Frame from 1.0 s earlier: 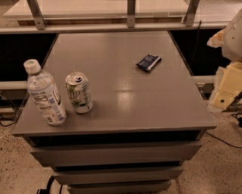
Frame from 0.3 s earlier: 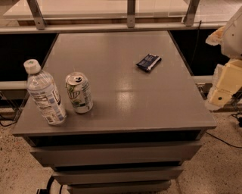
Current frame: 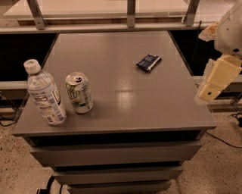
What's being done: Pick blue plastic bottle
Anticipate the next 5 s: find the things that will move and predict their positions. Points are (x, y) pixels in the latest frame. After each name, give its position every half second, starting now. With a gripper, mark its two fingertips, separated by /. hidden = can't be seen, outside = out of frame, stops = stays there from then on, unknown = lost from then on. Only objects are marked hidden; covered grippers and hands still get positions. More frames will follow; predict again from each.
robot gripper: (199, 102)/(199, 37) (170, 92)/(173, 29) (135, 84)/(139, 20) (101, 79)/(108, 17) (77, 80)/(86, 19) (60, 84)/(71, 25) (47, 92)/(58, 34) (36, 99)/(46, 41) (31, 105)/(39, 47) (37, 107)/(45, 49) (43, 110)/(50, 53)

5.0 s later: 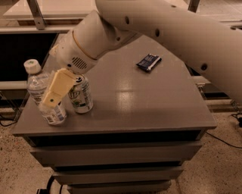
clear plastic bottle with blue label: (46, 95) (46, 95) (46, 95) (46, 95) (46, 95) (45, 94) (46, 94) (44, 88) (42, 74) (39, 59) (37, 46)
robot gripper: (43, 110)/(50, 53) (40, 108)/(47, 52) (33, 104)/(39, 47) (29, 105)/(32, 48) (28, 110)/(29, 52) (27, 104)/(32, 64) (27, 100)/(34, 70) (24, 93)/(32, 63) (21, 79)/(29, 48) (17, 63)/(26, 32) (15, 50)/(24, 19)

